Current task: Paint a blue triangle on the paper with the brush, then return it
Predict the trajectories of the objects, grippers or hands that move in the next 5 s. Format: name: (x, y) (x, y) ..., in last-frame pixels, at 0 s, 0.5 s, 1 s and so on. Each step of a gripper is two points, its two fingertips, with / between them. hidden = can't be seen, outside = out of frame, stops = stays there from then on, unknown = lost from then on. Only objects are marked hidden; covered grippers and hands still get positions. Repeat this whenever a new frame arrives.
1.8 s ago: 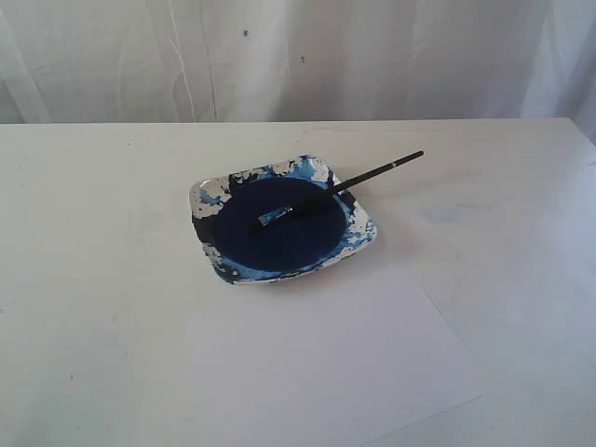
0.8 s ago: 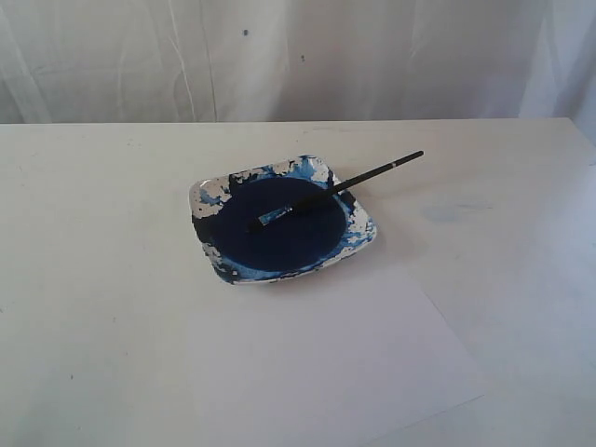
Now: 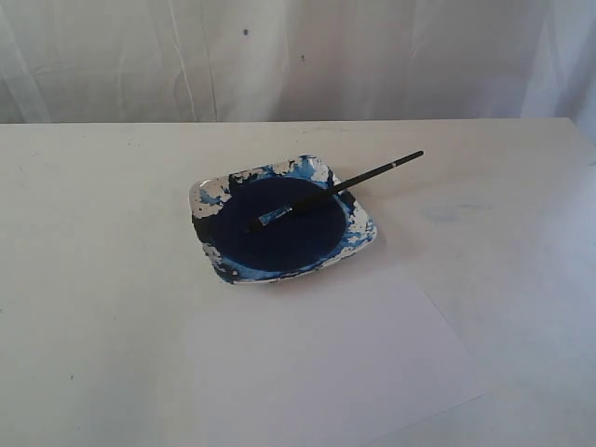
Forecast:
robot's left gripper: outside outside (201, 348)/(203, 348) (194, 337)/(197, 337) (194, 328)/(197, 328) (202, 321)/(205, 321) (208, 337)/(211, 336) (212, 328)/(214, 328) (211, 336)/(213, 335) stops

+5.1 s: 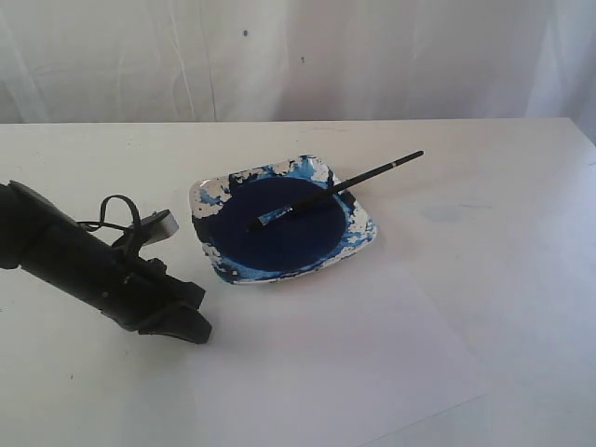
robot's right gripper: outside outside outside (529, 119)/(529, 119) (466, 169)/(466, 169) (429, 124)/(463, 164) (397, 118)/(420, 167) (394, 126)/(416, 171) (386, 121)/(407, 165) (372, 130)/(392, 169) (378, 140)/(392, 166)

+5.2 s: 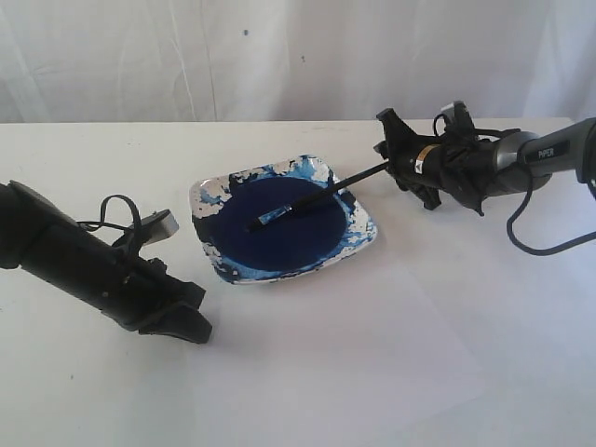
black paintbrush: (332, 190) (324, 181) (316, 171) (312, 131) (314, 102) (325, 104) (360, 112) (386, 120) (402, 129) (406, 138) (416, 137)
robot's right gripper: (379, 143)/(390, 164) (379, 146)/(383, 153) (366, 120)/(368, 125) (361, 55)/(362, 59) outside outside (392, 22)/(398, 26) (425, 26)/(431, 31) (432, 50)/(439, 54) (438, 57)/(444, 61) (448, 59)/(454, 62)

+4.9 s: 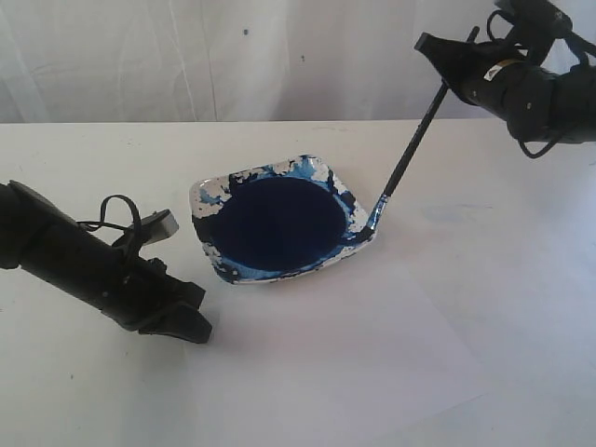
black paintbrush: (416, 138) (417, 136) (414, 135) (413, 133) (415, 130) (417, 120) (417, 101) (378, 123) (302, 160) (266, 204) (262, 233)
robot's right gripper: (448, 59)/(454, 62) (448, 55)/(455, 59) (451, 43)/(458, 48) (449, 53)/(455, 57) (449, 53)/(456, 56) (454, 35)/(460, 39) (465, 1)/(472, 7) (401, 16)/(409, 21) (295, 40)/(304, 43) (260, 100)/(270, 102) (254, 129)/(263, 130)

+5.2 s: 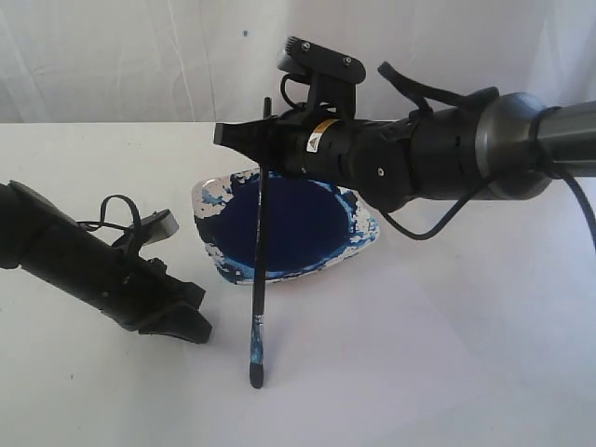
black paintbrush: (261, 245) (266, 238) (287, 228) (338, 206) (367, 183) (335, 187) (313, 210) (335, 236) (349, 263) stops
robot's right gripper: (253, 138)/(262, 139) (252, 133)/(261, 134) (259, 128)/(268, 126) (317, 109)/(325, 108) (350, 75)/(358, 75) (290, 76)/(300, 76) (273, 88)/(283, 88) (307, 115)/(317, 114) (324, 143)/(333, 142) (326, 145)/(335, 145) (324, 155)/(333, 155)

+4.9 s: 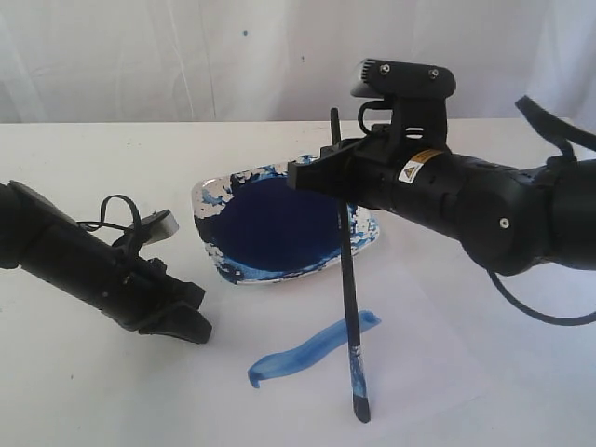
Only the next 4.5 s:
black paintbrush: (347, 268) (352, 259) (356, 247) (356, 231) (357, 226) (362, 221) (362, 218) (358, 206) (371, 205) (390, 207)
robot's right gripper: (324, 155)/(333, 155) (323, 149)/(332, 148) (323, 143)/(332, 142) (326, 123)/(335, 121) (327, 122)/(336, 120) (332, 116)/(340, 114) (332, 115)/(341, 113) (330, 109)/(339, 107) (326, 93)/(335, 91) (352, 73)/(363, 71)

